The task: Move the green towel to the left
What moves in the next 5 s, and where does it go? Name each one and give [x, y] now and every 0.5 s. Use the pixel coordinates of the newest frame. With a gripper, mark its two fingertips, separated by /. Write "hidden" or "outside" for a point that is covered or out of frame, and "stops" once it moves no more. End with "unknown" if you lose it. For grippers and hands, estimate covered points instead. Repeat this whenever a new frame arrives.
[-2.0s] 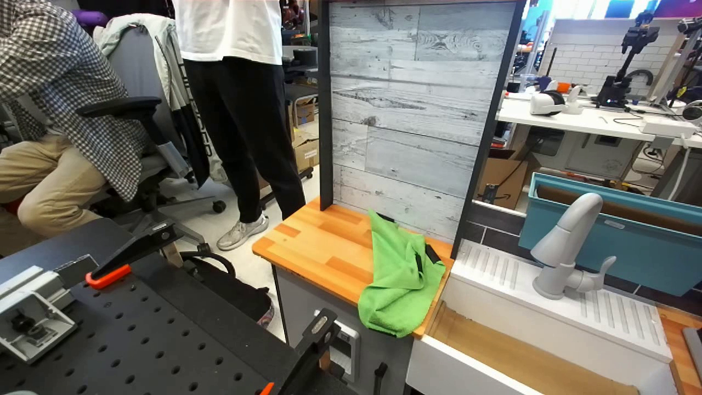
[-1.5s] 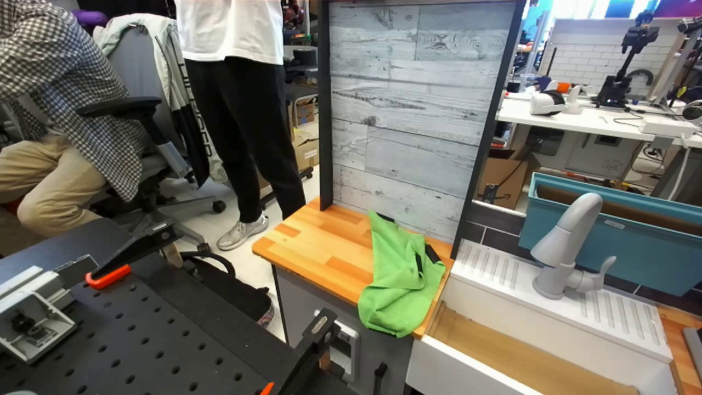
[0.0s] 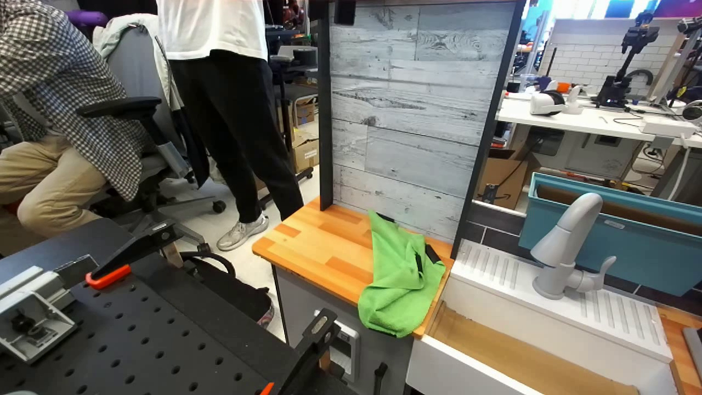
gripper: [347, 24]/[320, 20] [360, 120]/[337, 109] [378, 161]/[356, 149] [386, 195]/[363, 181] [398, 219]/[374, 202] [410, 239]/[386, 221] [426, 257]/[398, 238] [439, 268]/[405, 250] [436, 269]/[408, 256] [426, 265]/[418, 262] [421, 261]/[420, 260]

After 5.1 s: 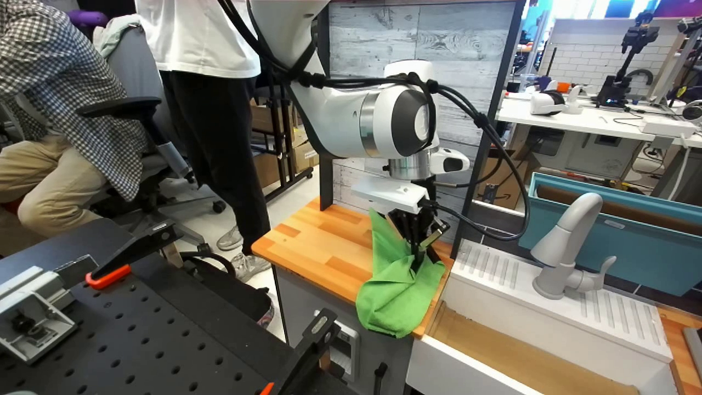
green towel: [398, 281] [393, 275] [387, 271] [370, 262] [354, 257] [343, 255] [342, 257] stops
gripper: [419, 258]/[418, 258] [400, 240]/[399, 239] [377, 220]/[376, 220] [350, 205]/[349, 205] [330, 205]/[329, 204] [318, 201]/[317, 201] [320, 211]/[319, 211] [329, 229]/[328, 229] [337, 232]/[326, 233] [346, 224]/[316, 227] [349, 221]/[314, 224]

